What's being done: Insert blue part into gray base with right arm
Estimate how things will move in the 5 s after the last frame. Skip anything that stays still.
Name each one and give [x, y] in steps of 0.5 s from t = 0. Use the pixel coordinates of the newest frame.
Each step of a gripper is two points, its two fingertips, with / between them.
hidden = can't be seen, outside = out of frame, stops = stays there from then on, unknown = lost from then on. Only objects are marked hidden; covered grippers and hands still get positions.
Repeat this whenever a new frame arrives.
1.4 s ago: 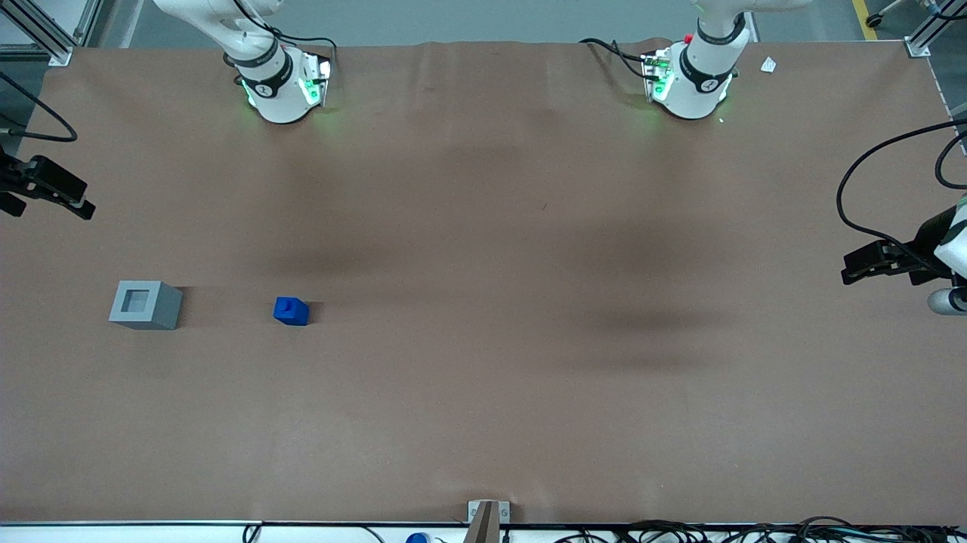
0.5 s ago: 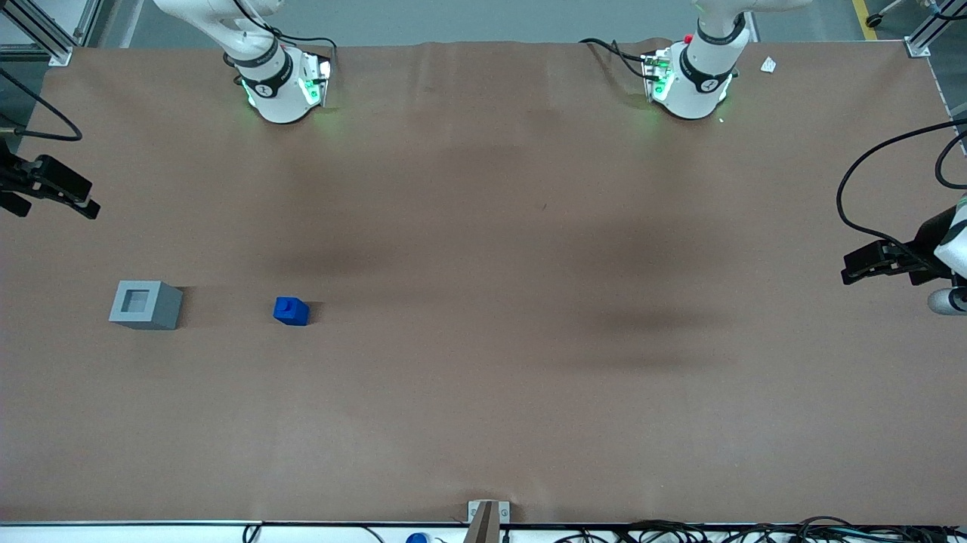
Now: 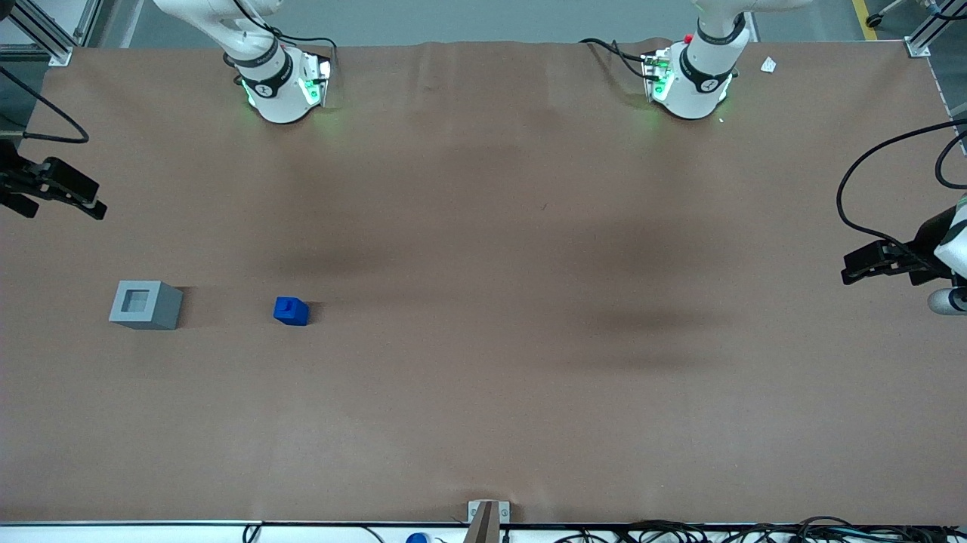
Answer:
blue block part: [292, 311] [292, 311] [292, 311] [292, 311] [292, 311] [292, 311] [292, 311] [292, 311] [292, 311] [290, 312] [256, 311]
gripper: [43, 214]/[105, 215] [105, 247]/[163, 246] [167, 263]/[220, 262] [221, 282]/[269, 284] [242, 296]/[286, 299] [257, 304]/[298, 307] [265, 309]/[304, 311] [269, 310]/[306, 312] [278, 311]/[300, 313] [278, 312]/[299, 313] [242, 310]/[265, 312]

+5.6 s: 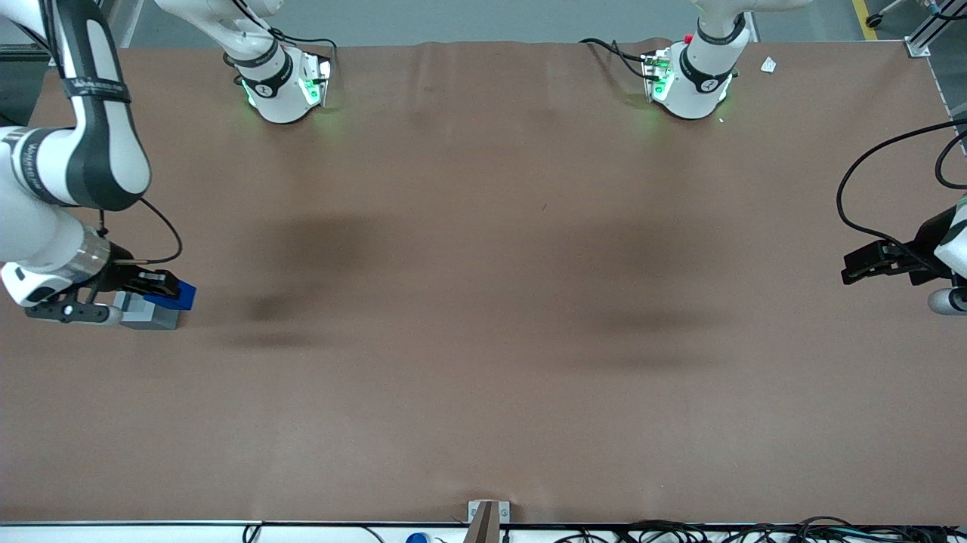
blue block part: [169, 294] [133, 287] [121, 288] [117, 291] [113, 294] [117, 295] [121, 295] stops
gripper: [152, 293]/[177, 295] [115, 286]/[139, 287] [92, 287]/[116, 288] [93, 292]/[116, 292] [95, 293]/[118, 293] [98, 293]/[121, 294] [103, 295]/[125, 296] stops

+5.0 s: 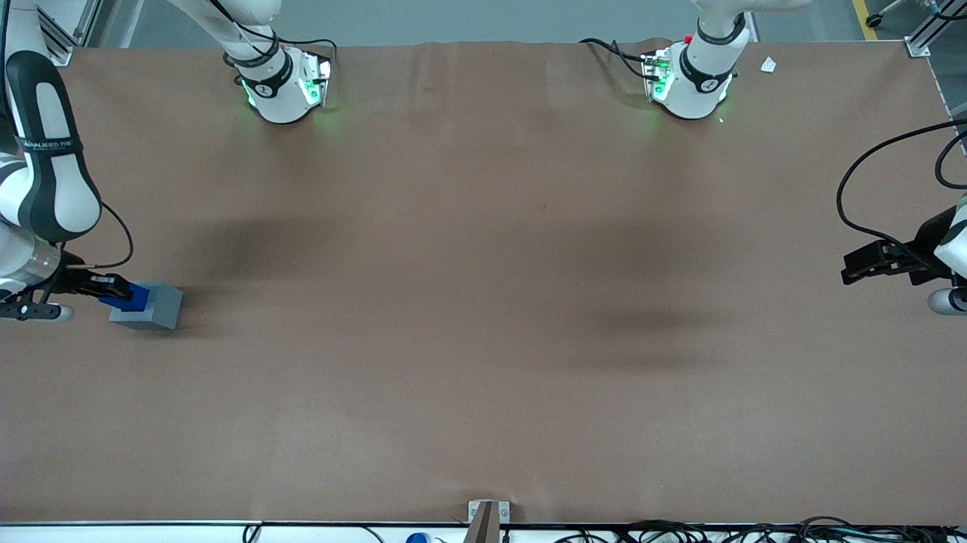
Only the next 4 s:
gripper: [108, 296]/[130, 297] [105, 296]/[132, 296] [103, 295]/[137, 296] [91, 293]/[138, 290] [108, 276]/[157, 272] [102, 243]/[154, 240] [64, 206]/[122, 202] [40, 187]/[101, 186] unknown

